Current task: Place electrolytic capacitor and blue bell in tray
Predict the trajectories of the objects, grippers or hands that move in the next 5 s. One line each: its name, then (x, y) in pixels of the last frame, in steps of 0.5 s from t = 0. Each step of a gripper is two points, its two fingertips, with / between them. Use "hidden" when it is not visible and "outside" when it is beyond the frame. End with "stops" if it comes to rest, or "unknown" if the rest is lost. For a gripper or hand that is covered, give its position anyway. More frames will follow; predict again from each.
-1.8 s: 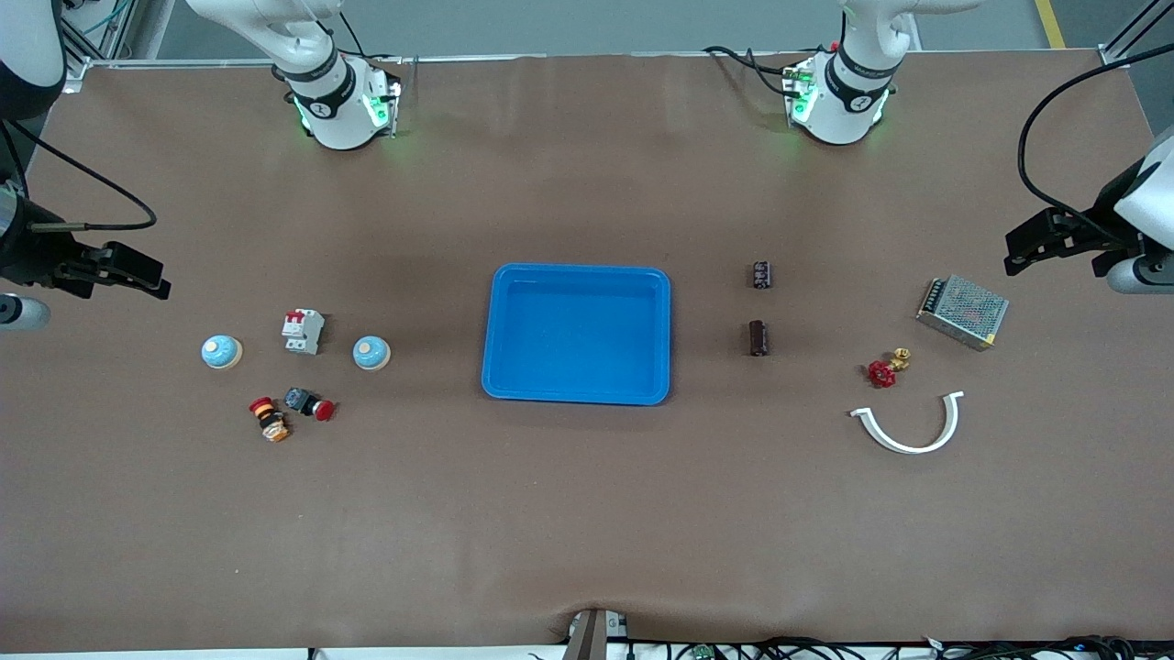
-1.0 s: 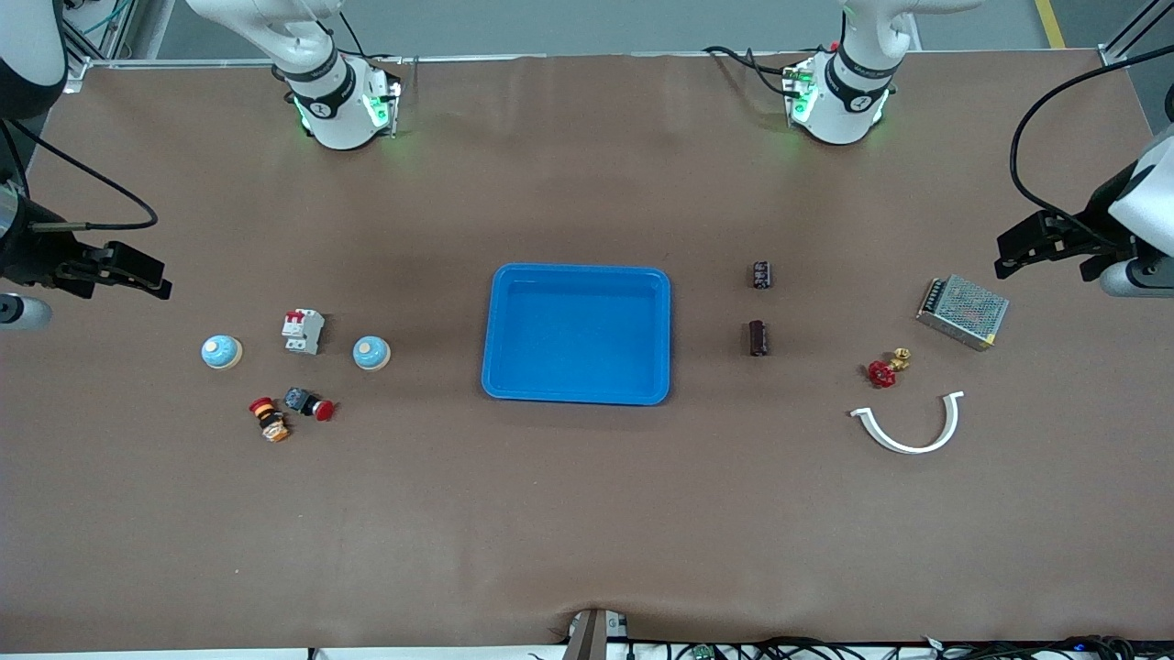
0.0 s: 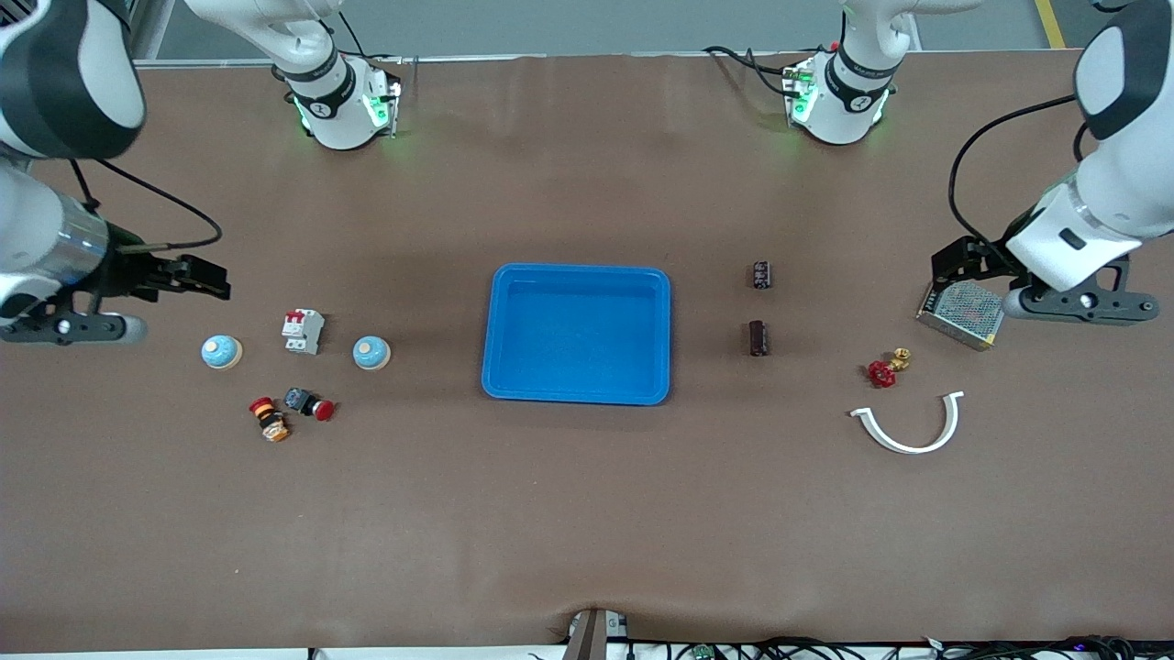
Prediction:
robot's left gripper: (938, 287)/(1009, 292) (902, 293)/(968, 298) (844, 285)/(905, 289) (816, 281)/(873, 281) (773, 277)/(825, 275) (760, 275)/(809, 273) (744, 276)/(790, 274) (731, 275)/(775, 274) (730, 270)/(774, 273) (739, 274)/(784, 279) (749, 280)/(794, 282)
robot's right gripper: (158, 294)/(224, 292) (213, 315)/(272, 312) (269, 329)/(323, 326) (294, 334)/(346, 331) (319, 342)/(368, 338) (331, 346)/(379, 343) (342, 350)/(389, 345) (344, 351)/(390, 347) (345, 354)/(391, 350) (346, 353)/(392, 350) (355, 354)/(386, 352)

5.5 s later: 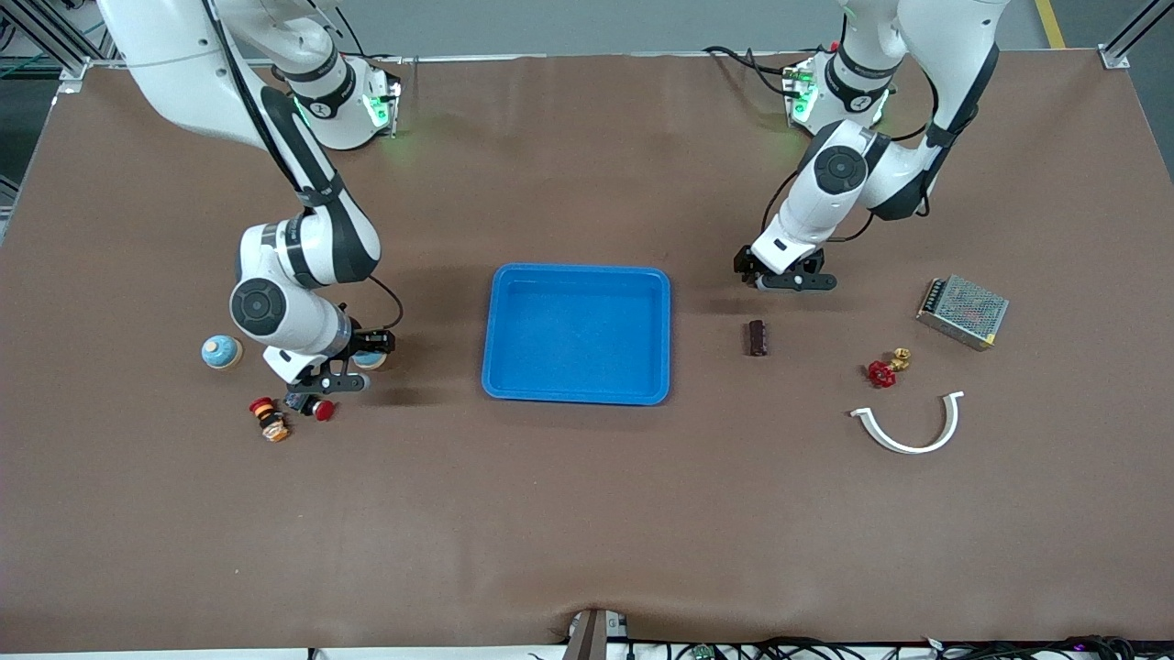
blue bell: (369, 352) (445, 322) (498, 306) (523, 301) (527, 304) stops
robot's left gripper: (746, 278)/(790, 279) (743, 276)/(787, 277) (746, 277)/(780, 278) (755, 280)/(771, 280) (764, 287)/(779, 280) (755, 294)/(766, 282) (712, 300)/(717, 285) (683, 314)/(684, 298) (655, 339)/(655, 322) (634, 356)/(635, 339) (640, 378)/(640, 362)
robot's right gripper: (354, 350)/(385, 349) (429, 314)/(462, 320) (479, 299)/(512, 306) (503, 294)/(534, 300) (507, 299)/(538, 305) (513, 298)/(543, 304) (512, 291)/(557, 298) (473, 271)/(524, 275) (327, 283)/(385, 273) (217, 321)/(272, 300) (194, 336)/(245, 313)

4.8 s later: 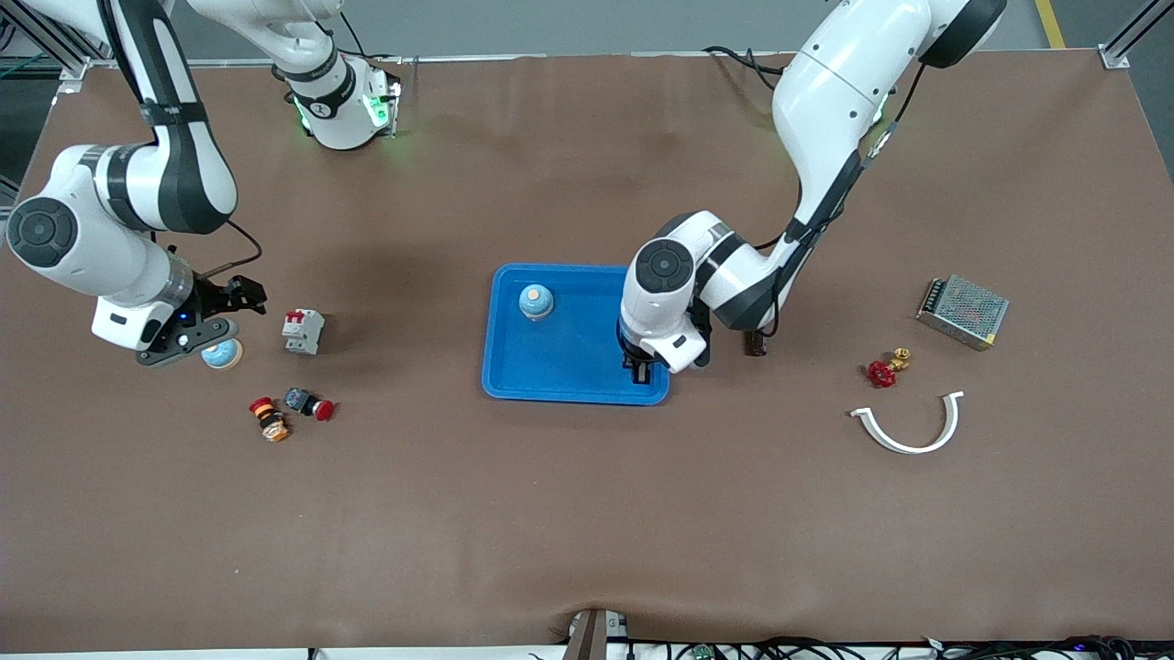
robot's left gripper: (637, 370)/(637, 354) (637, 381)/(638, 365) (631, 385)/(632, 369) (628, 384)/(629, 368) (627, 394)/(630, 350) (632, 395)/(635, 349) (638, 392)/(646, 346) (667, 414)/(683, 367) (685, 422)/(710, 379) (687, 422)/(722, 387) (694, 421)/(738, 396)
robot's right gripper: (207, 331)/(260, 310) (181, 334)/(231, 311) (175, 339)/(225, 317) (182, 347)/(229, 326) (184, 351)/(231, 330) (191, 354)/(237, 334) (195, 358)/(241, 338) (195, 358)/(241, 339) (196, 360)/(240, 342) (205, 360)/(239, 346) (210, 362)/(242, 348)

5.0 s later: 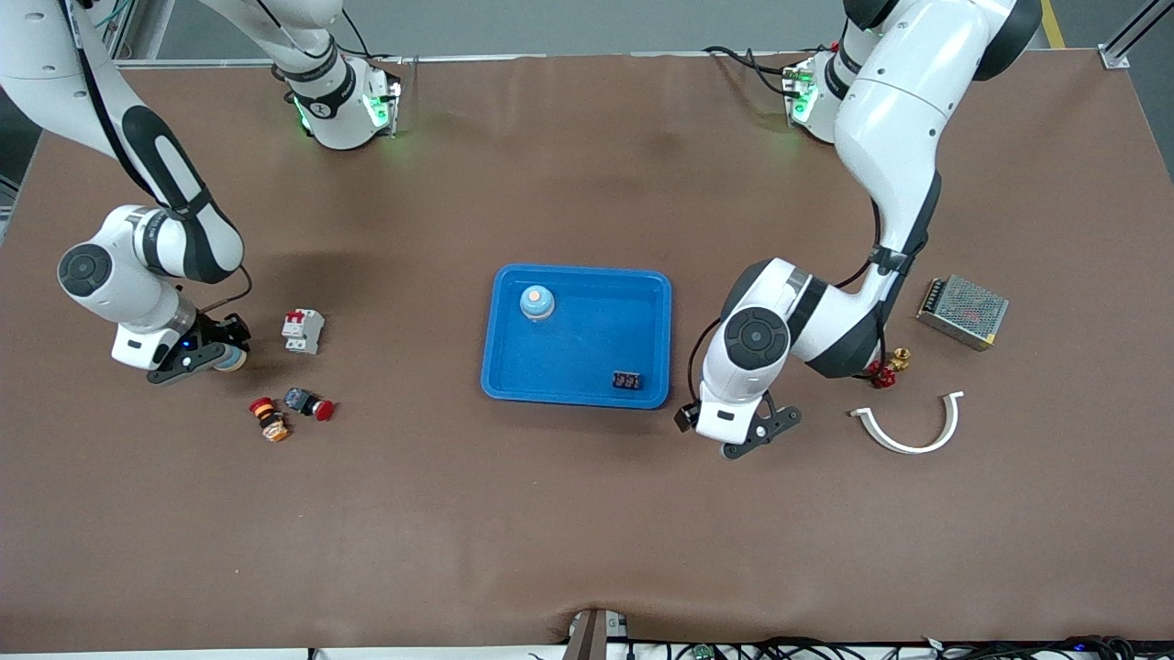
blue bell: (228, 354) (227, 360) (265, 360) (385, 337) (477, 330) (519, 331) (525, 341) stops
long dark brown electrolytic capacitor: hidden hidden hidden hidden hidden hidden hidden hidden (730, 339) (722, 338) (697, 334)
robot's left gripper: (694, 421)/(738, 396) (712, 390)/(761, 377) (719, 352)/(767, 348) (740, 345)/(788, 345) (740, 340)/(787, 341) (739, 337)/(786, 337) (746, 339)/(773, 338) (748, 339)/(763, 336) (731, 343)/(740, 333) (722, 351)/(727, 338) (695, 345)/(695, 330)
robot's right gripper: (209, 362)/(242, 348) (203, 365)/(235, 349) (248, 362)/(288, 352) (379, 326)/(420, 326) (459, 321)/(497, 325) (500, 320)/(536, 326) (504, 327)/(539, 333) (509, 341)/(542, 347) stops

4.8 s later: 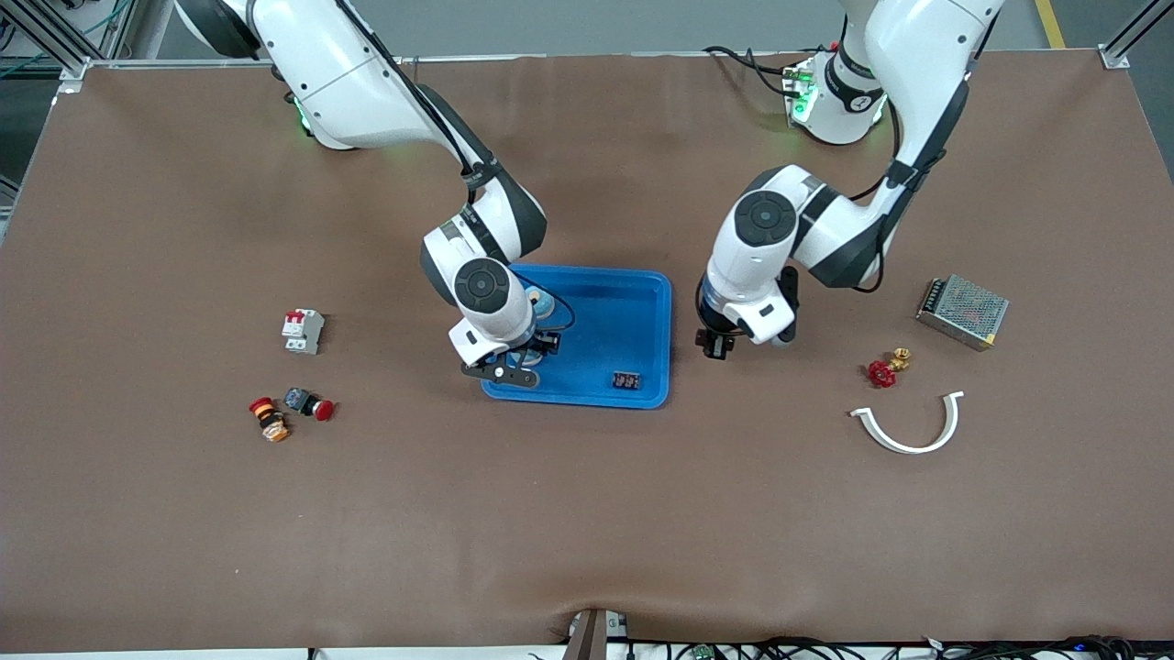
long dark brown electrolytic capacitor: (712, 337) (672, 329) (650, 324) (634, 321) stops
robot's left gripper: (710, 350)/(711, 335) (668, 339)/(667, 324) (640, 333)/(638, 318) (627, 323)/(626, 309) (628, 324)/(627, 310) (629, 325)/(629, 312) (632, 330)/(632, 308) (641, 342)/(639, 298) (644, 344)/(643, 299) (653, 360)/(656, 312) (672, 383)/(685, 335)
robot's right gripper: (512, 345)/(544, 350) (509, 344)/(546, 351) (504, 342)/(550, 350) (490, 319)/(540, 328) (415, 265)/(475, 268) (253, 221)/(326, 218) (109, 241)/(187, 236) (72, 242)/(149, 239) (47, 243)/(122, 242) stops

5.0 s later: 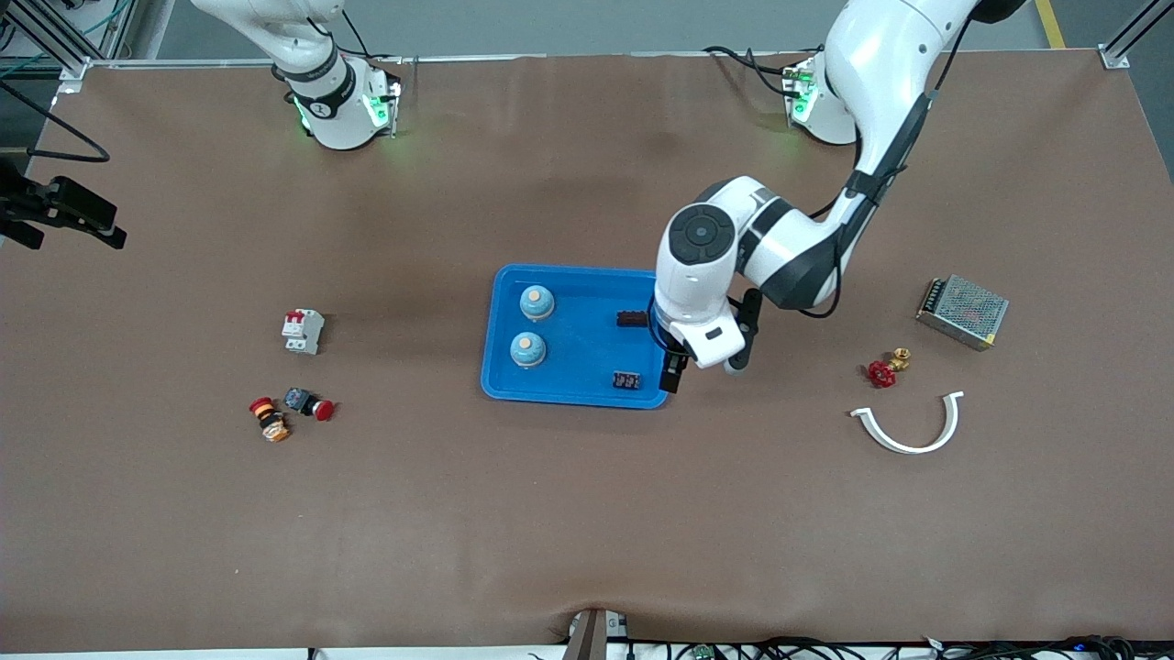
robot's left gripper: (671, 382)/(684, 335) (697, 392)/(716, 344) (717, 389)/(739, 341) (759, 399)/(796, 358) (828, 409)/(880, 383) (893, 401)/(950, 383) (943, 388)/(1005, 378) (971, 372)/(1038, 362) (971, 346)/(1042, 340) (981, 294)/(1057, 290) (983, 263)/(1061, 261)
robot's right gripper: (45, 243)/(122, 243) (53, 251)/(128, 251) (63, 255)/(138, 253) (67, 256)/(142, 253) (59, 255)/(134, 254) (51, 255)/(126, 255) (52, 258)/(127, 258) (58, 262)/(132, 262) stops

